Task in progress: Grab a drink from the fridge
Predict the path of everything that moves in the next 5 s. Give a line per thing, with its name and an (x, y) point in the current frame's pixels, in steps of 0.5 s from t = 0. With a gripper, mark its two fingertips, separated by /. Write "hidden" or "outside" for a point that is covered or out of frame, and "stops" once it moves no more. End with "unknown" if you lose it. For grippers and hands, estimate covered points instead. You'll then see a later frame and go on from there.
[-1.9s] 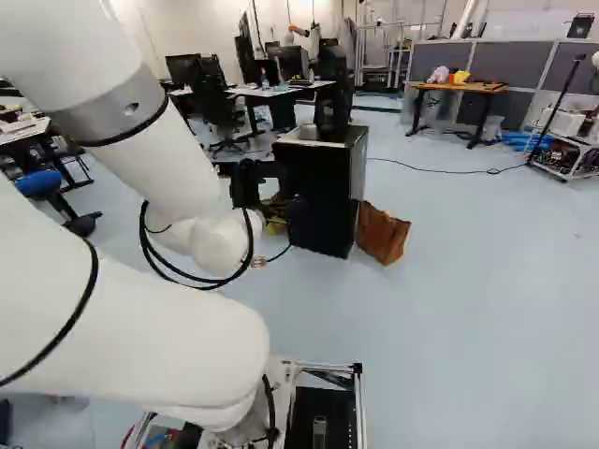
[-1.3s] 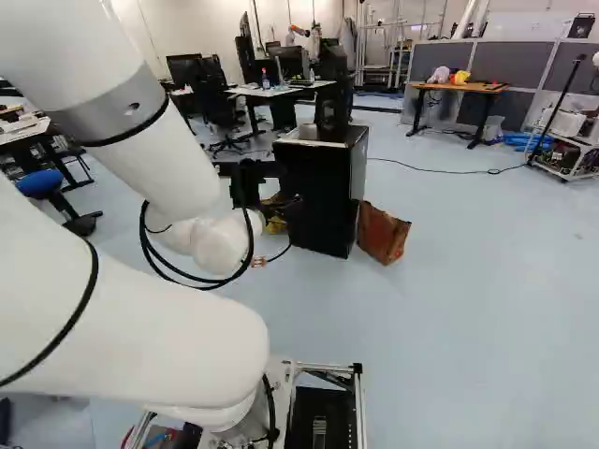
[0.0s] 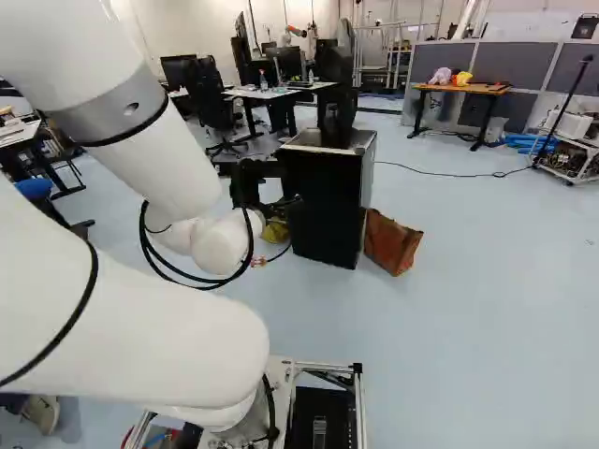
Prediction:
black mini fridge door: (321, 210) (328, 213) (325, 216) (316, 219) (309, 220) (314, 224) (321, 228) (325, 232) (330, 236) stops

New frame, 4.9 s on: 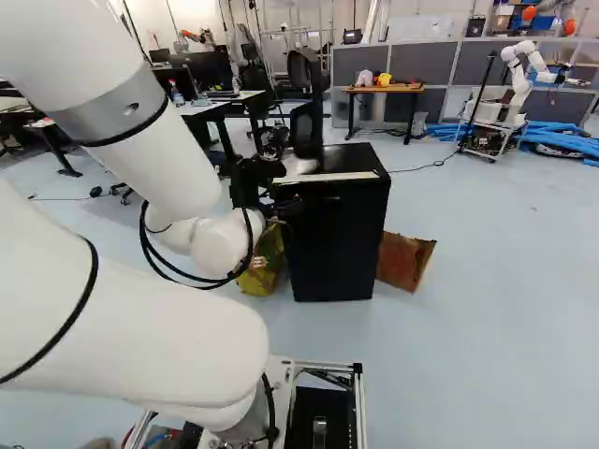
black gripper with orange fingertips: (251, 185)/(299, 196) (251, 185)/(299, 196) (247, 183)/(294, 194) (243, 181)/(289, 193) (240, 182)/(285, 194) (238, 185)/(281, 197) (236, 190)/(278, 201) (237, 196)/(276, 207) (238, 197)/(275, 210) (242, 197)/(275, 211) (246, 197)/(276, 211)

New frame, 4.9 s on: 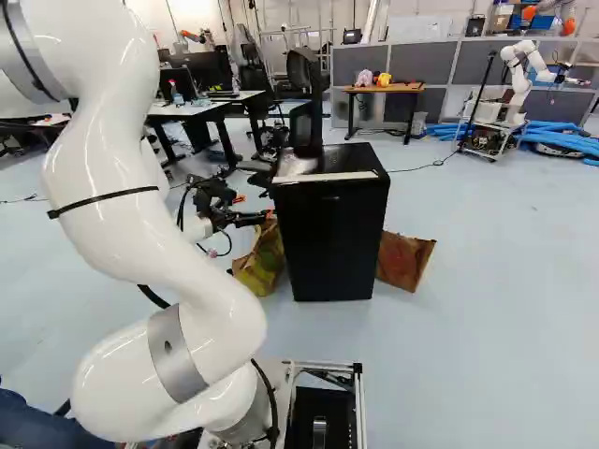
black gripper with orange fingertips: (245, 197)/(275, 211) (250, 195)/(277, 210) (255, 192)/(280, 208) (261, 191)/(283, 207) (266, 189)/(286, 206) (269, 189)/(289, 206) (271, 188)/(291, 205) (273, 187)/(293, 204) (275, 186)/(296, 204) (275, 187)/(297, 205) (274, 190)/(297, 209)

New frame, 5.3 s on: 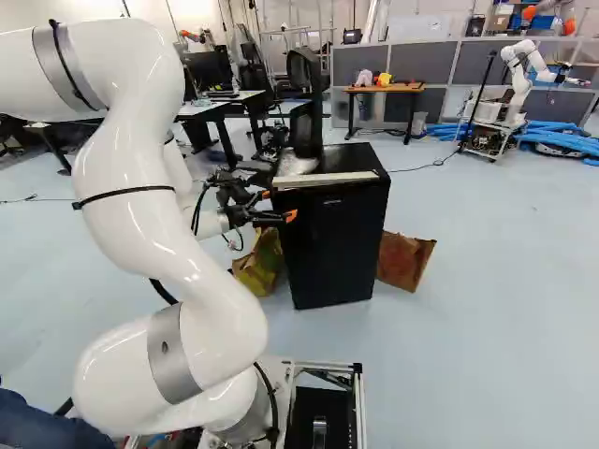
black mini fridge door: (331, 244) (332, 246) (333, 249) (334, 251) (336, 255) (340, 259) (345, 264) (354, 268) (362, 272) (370, 275) (382, 278)
black gripper with orange fingertips: (273, 192)/(297, 211) (273, 196)/(298, 217) (275, 202)/(300, 222) (279, 206)/(304, 227) (290, 211)/(311, 236) (304, 219)/(320, 249) (319, 228)/(329, 262) (336, 239)/(338, 278) (353, 251)/(344, 295) (370, 254)/(352, 299) (388, 254)/(362, 296)

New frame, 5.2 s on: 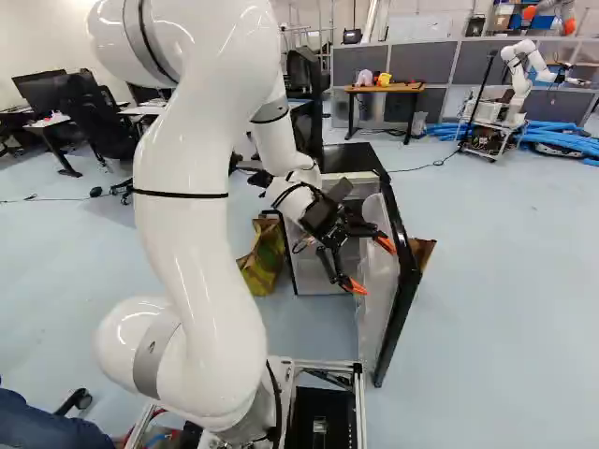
black mini fridge door: (388, 280) (401, 281) (417, 280) (428, 278) stops
black gripper with orange fingertips: (395, 253)/(367, 293) (413, 248)/(381, 286) (429, 243)/(396, 279) (439, 238)/(409, 273) (439, 232)/(417, 269) (429, 223)/(422, 262) (417, 215)/(424, 254) (396, 208)/(417, 246) (368, 203)/(397, 235) (335, 204)/(372, 227) (303, 209)/(347, 224)

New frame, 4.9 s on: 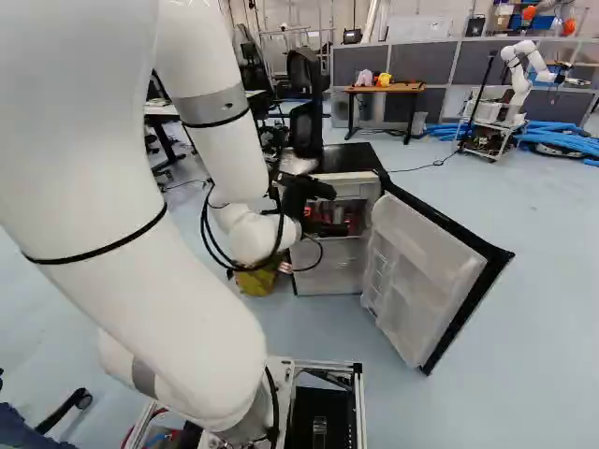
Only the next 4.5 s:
black gripper with orange fingertips: (307, 208)/(351, 224) (289, 216)/(332, 228) (286, 220)/(328, 231) (287, 223)/(328, 233) (295, 224)/(332, 233) (301, 226)/(336, 235) (306, 228)/(339, 237) (312, 229)/(343, 238) (317, 228)/(346, 237) (323, 227)/(350, 235)

